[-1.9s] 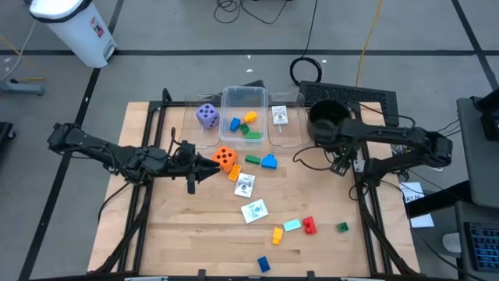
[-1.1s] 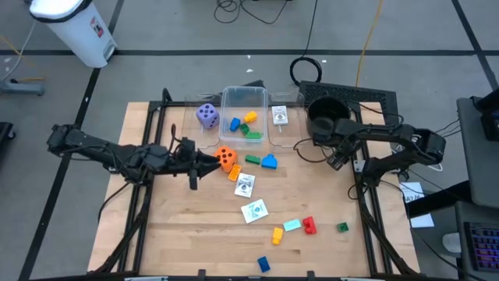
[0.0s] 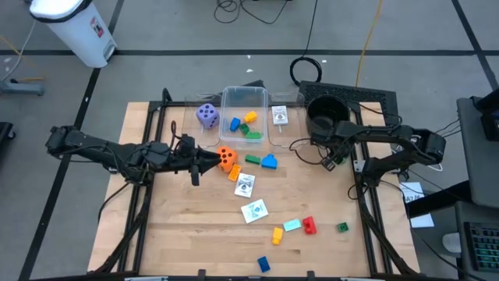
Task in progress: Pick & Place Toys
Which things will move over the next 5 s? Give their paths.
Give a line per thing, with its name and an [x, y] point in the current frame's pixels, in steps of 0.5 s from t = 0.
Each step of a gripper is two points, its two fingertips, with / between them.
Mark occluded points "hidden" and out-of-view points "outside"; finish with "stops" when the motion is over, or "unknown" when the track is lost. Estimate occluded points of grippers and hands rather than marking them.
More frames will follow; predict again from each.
green toy brick: hidden [325, 169] [325, 169] [325, 169] [325, 169] [325, 169] hidden hidden hidden [310, 163] [292, 158]
robot's right gripper: [341, 158]/[345, 155] [332, 170]/[335, 167] [306, 166]/[309, 164] [319, 160]/[323, 160] [326, 162]/[326, 162] [325, 167]/[331, 166] [322, 174]/[334, 174] [317, 171]/[328, 173] [320, 172]/[328, 174] [307, 169]/[313, 170] [290, 165]/[290, 167]

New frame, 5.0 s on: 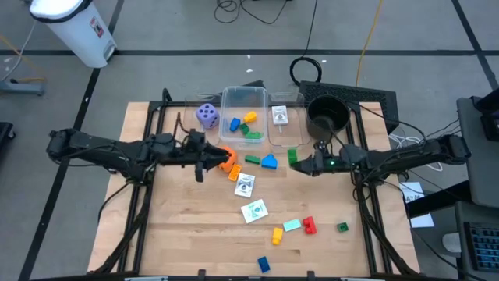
green toy brick: [292, 158] [284, 176] [285, 180] [286, 183] [287, 184] [288, 185] [288, 186] [282, 170] [268, 143] [250, 111] [246, 116]
robot's left gripper: [231, 153]/[231, 158] [269, 162]/[267, 173] [285, 164]/[281, 179] [288, 170]/[281, 186] [290, 174]/[282, 190] [289, 181]/[284, 191] [289, 184]/[285, 191] [283, 170]/[279, 177] [263, 135]/[262, 142] [247, 104]/[249, 110] [244, 114]/[247, 119]
robot's right gripper: [290, 165]/[290, 167] [285, 185]/[283, 186] [288, 189]/[284, 190] [292, 193]/[287, 194] [291, 192]/[287, 193] [291, 193]/[287, 194] [292, 192]/[287, 193] [293, 178]/[285, 180] [288, 160]/[281, 160] [283, 144]/[279, 143] [277, 151]/[276, 150]

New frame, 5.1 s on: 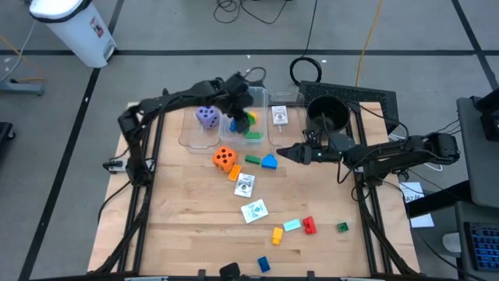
green toy brick: [246, 119] [249, 130] [245, 132] [241, 135] [238, 138] stops
robot's left gripper: [246, 117]/[249, 122] [250, 123]/[251, 128] [246, 127]/[248, 133] [245, 121]/[249, 131] [245, 105]/[250, 116] [248, 59]/[250, 70] [229, 90]/[229, 100] [228, 151]/[228, 162] [228, 174]/[228, 186] [220, 201]/[216, 215] [216, 203]/[213, 218]
robot's right gripper: [277, 151]/[276, 150] [277, 153]/[276, 152] [277, 154]/[276, 153] [277, 154]/[276, 153] [277, 151]/[276, 150] [277, 149]/[276, 148] [277, 150]/[277, 149] [284, 172]/[280, 171] [286, 216]/[286, 208] [283, 231]/[291, 227] [303, 224]/[313, 222]

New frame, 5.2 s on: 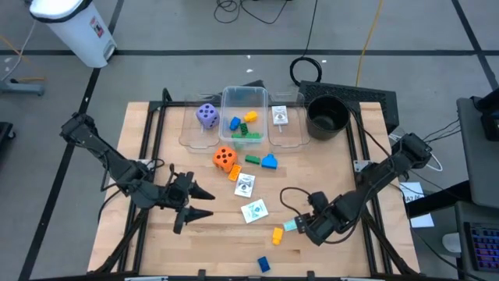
robot's left gripper: [216, 200]/[214, 214] [217, 197]/[215, 212] [217, 197]/[215, 212] [217, 197]/[215, 212] [217, 197]/[215, 212] [217, 196]/[216, 211] [236, 195]/[234, 208] [249, 185]/[247, 196] [251, 183]/[247, 194] [254, 184]/[251, 194] [255, 185]/[252, 194]
robot's right gripper: [308, 222]/[318, 219] [309, 223]/[319, 220] [309, 225]/[319, 223] [312, 224]/[317, 223] [305, 222]/[308, 221] [279, 201]/[280, 200] [258, 186]/[258, 185] [257, 186]/[257, 185] stops

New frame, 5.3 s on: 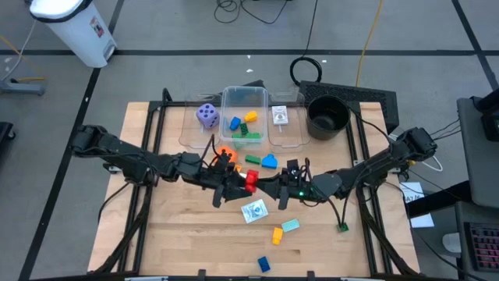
red toy brick: [252, 181] [251, 182] [251, 181] [255, 184] [259, 187] [284, 187] [290, 187] [290, 187] [290, 187] [287, 184] [283, 182]
robot's left gripper: [254, 187]/[252, 194] [254, 188]/[252, 195] [254, 190]/[251, 196] [255, 170]/[253, 176] [252, 132]/[253, 133] [248, 117]/[249, 117] [255, 146]/[256, 147] [255, 162]/[256, 163] [255, 167]/[255, 169] stops
robot's right gripper: [255, 182]/[255, 181] [254, 184]/[255, 182] [253, 183]/[255, 178] [257, 172]/[259, 163] [274, 150]/[279, 138] [288, 155]/[292, 143] [299, 188]/[297, 175] [298, 195]/[291, 184] [291, 188]/[285, 178] [290, 189]/[286, 182] [289, 186]/[288, 184]

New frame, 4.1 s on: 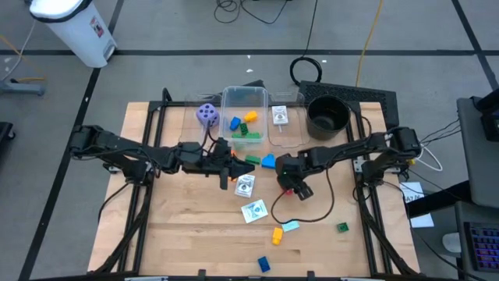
red toy brick: [290, 187] [286, 184] [282, 181] [278, 179] [266, 163] [261, 153] [260, 148] [259, 144] [258, 144] [257, 144] [257, 136]
robot's left gripper: [255, 167]/[255, 169] [255, 168]/[255, 169] [255, 168]/[255, 169] [255, 163]/[255, 165] [256, 149]/[256, 151] [256, 135]/[256, 143] [257, 134]/[258, 143] [262, 139]/[262, 149] [263, 133]/[264, 141] [264, 134]/[264, 140] [263, 125]/[265, 132]
robot's right gripper: [290, 189]/[284, 179] [290, 188]/[287, 182] [289, 186]/[288, 183] [281, 178]/[280, 175] [269, 165]/[268, 162] [264, 152]/[263, 150] [264, 145]/[263, 143] [263, 142]/[262, 140] [262, 144]/[261, 143] [261, 145]/[261, 143] [268, 144]/[263, 137]

